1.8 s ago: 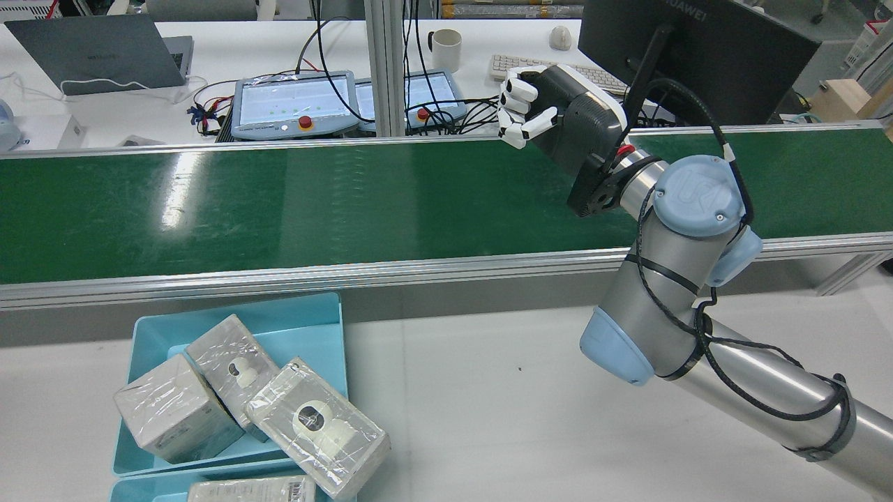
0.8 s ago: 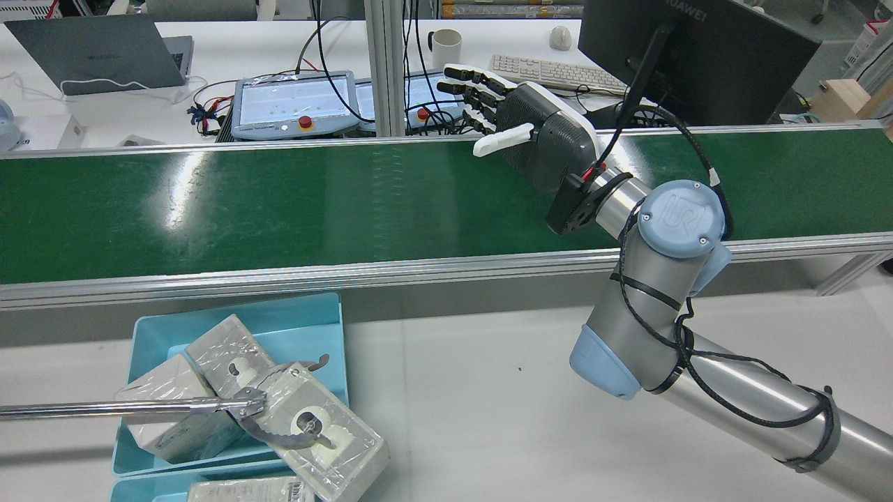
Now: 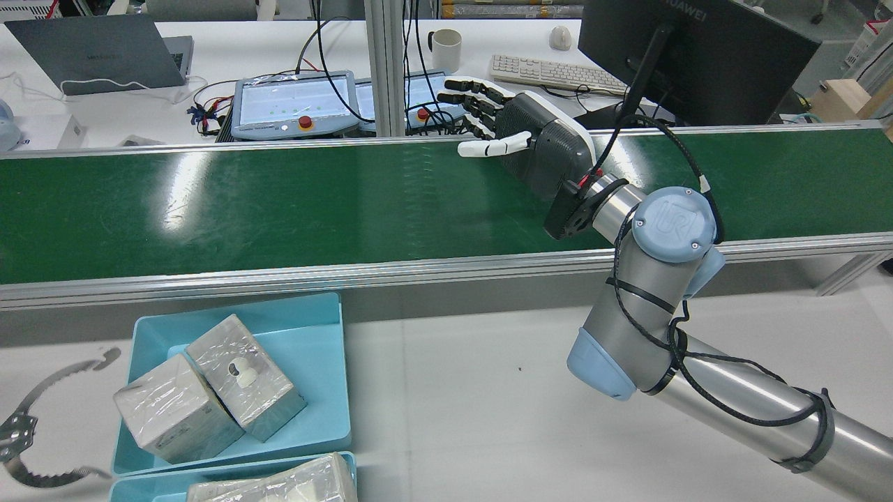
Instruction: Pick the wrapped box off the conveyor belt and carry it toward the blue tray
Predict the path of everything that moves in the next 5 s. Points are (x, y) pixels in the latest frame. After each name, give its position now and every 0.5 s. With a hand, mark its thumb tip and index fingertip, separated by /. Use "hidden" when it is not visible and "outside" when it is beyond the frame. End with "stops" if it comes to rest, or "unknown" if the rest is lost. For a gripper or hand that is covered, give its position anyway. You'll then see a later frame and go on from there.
plastic-wrapped white box: (177, 414) (177, 417) (111, 452) (35, 296) (0, 173) (0, 173) (15, 173) (30, 173) (46, 172) (63, 172) (80, 170)
plastic-wrapped white box: (246, 376) (246, 376) (249, 378) (250, 379) (250, 379) (250, 379) (255, 379) (261, 378) (253, 378) (175, 375) (161, 495)
plastic-wrapped white box: (290, 501) (290, 501) (290, 501) (290, 501) (294, 501) (297, 499) (297, 499) (297, 499) (297, 499) (297, 499) (310, 501)

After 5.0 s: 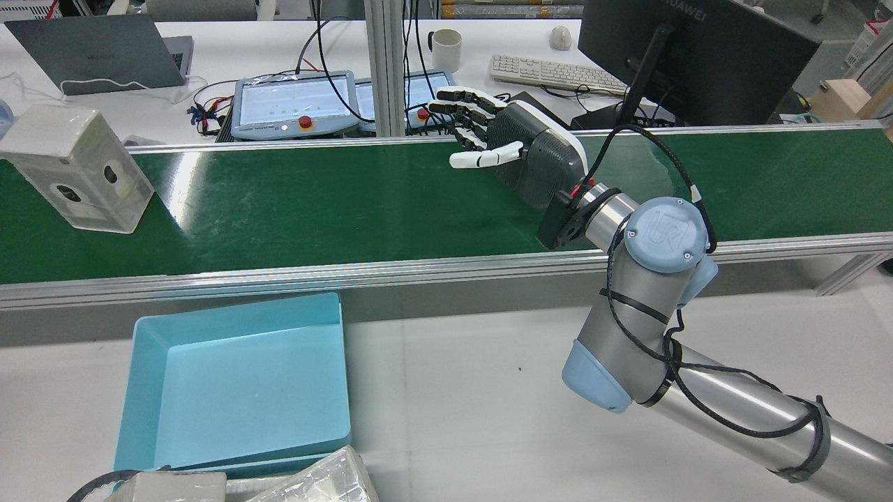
plastic-wrapped white box: (81, 170) (103, 169) (127, 168) (150, 167) (173, 166) (196, 165) (218, 165) (240, 164) (262, 163) (284, 161) (306, 160)
five-fingered robot hand: (451, 160)/(437, 92) (431, 163)/(419, 98) (432, 155)/(420, 91) (432, 147)/(422, 85) (433, 143)/(423, 81) (433, 144)/(424, 82) (434, 146)/(425, 83) (432, 147)/(423, 84) (430, 148)/(421, 84) (427, 154)/(419, 92) (424, 165)/(416, 102)

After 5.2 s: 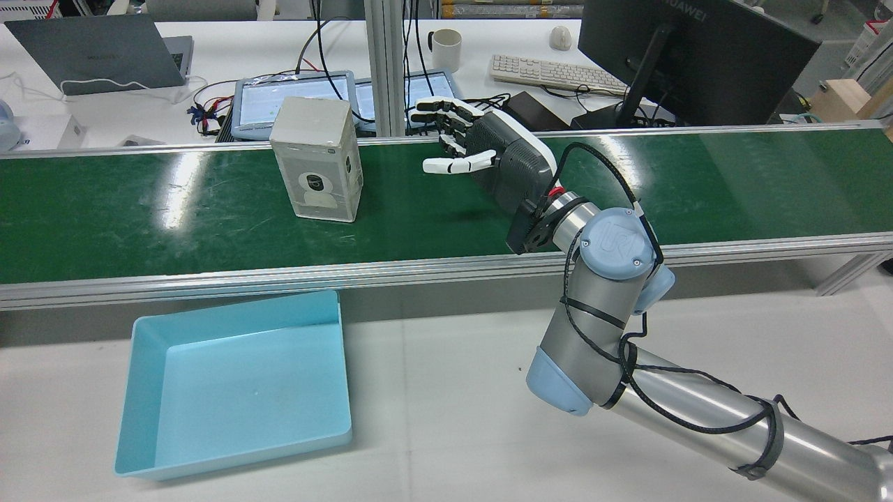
plastic-wrapped white box: (317, 159) (338, 159) (359, 157) (381, 156) (401, 156) (418, 156) (432, 160) (431, 160) (344, 224) (258, 294) (232, 337)
blue plastic tray: hidden hidden (170, 501) (215, 501) stops
five-fingered robot hand: (423, 166)/(416, 103) (423, 166)/(416, 103) (422, 165)/(415, 103) (421, 166)/(413, 105) (420, 168)/(412, 107) (421, 171)/(415, 109) (430, 189)/(426, 113) (434, 191)/(425, 102) (348, 259)/(337, 161) (261, 333)/(250, 227) (212, 342)/(198, 233)

